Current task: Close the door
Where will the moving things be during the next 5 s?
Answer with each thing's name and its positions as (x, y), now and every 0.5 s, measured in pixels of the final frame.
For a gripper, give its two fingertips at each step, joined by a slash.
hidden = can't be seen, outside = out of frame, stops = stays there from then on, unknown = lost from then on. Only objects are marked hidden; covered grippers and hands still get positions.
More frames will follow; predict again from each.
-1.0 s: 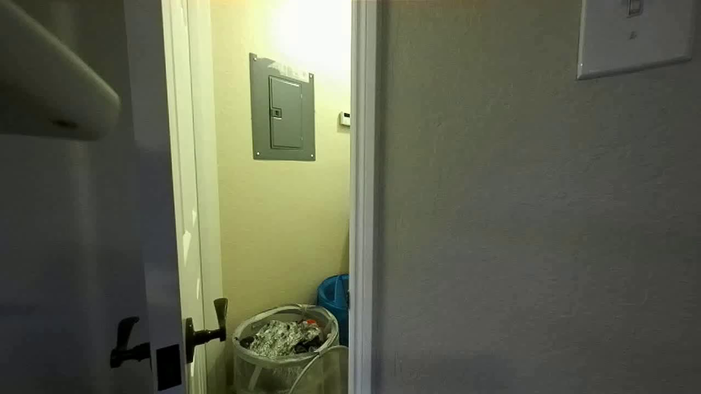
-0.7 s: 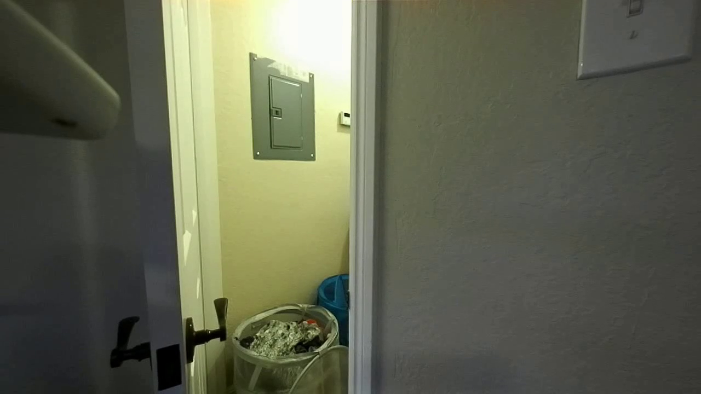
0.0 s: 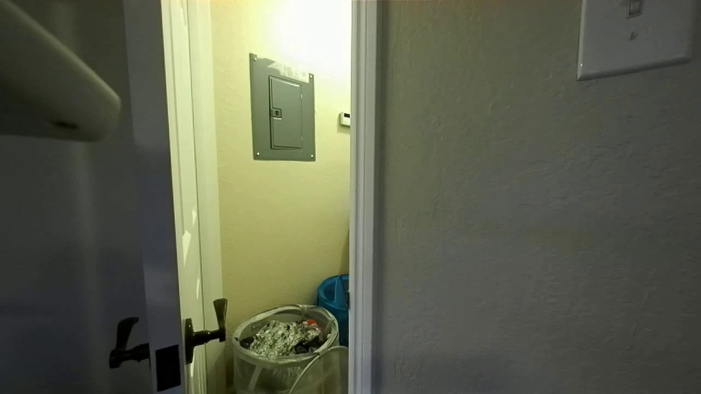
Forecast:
white door with dark lever handle: (165, 199) (165, 199) (165, 199) (165, 199) (165, 199) (165, 199) (165, 199) (168, 199) (188, 199) (218, 199) (235, 198)
gripper: outside outside outside outside outside (88, 296)/(71, 271) (92, 266)/(73, 247) (138, 250)/(128, 243) (173, 249)/(173, 249) (217, 252)/(216, 252) (255, 248)/(254, 247)

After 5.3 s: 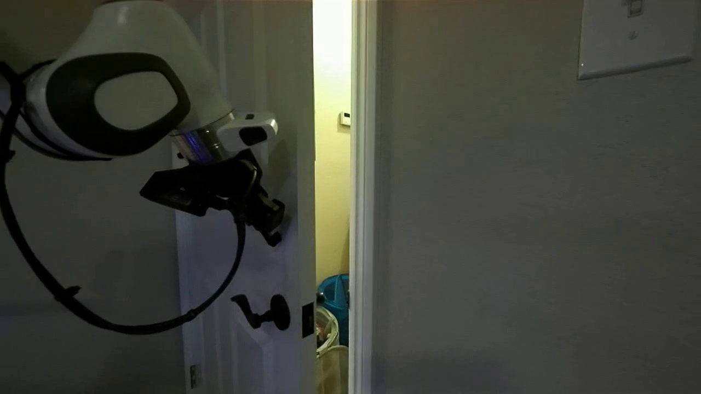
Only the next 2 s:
white door with dark lever handle: (246, 198) (255, 197) (263, 197) stops
gripper: (278, 245)/(277, 245) (308, 240)/(307, 239) (325, 239)/(324, 238) (325, 246)/(323, 246) (304, 282)/(284, 279)

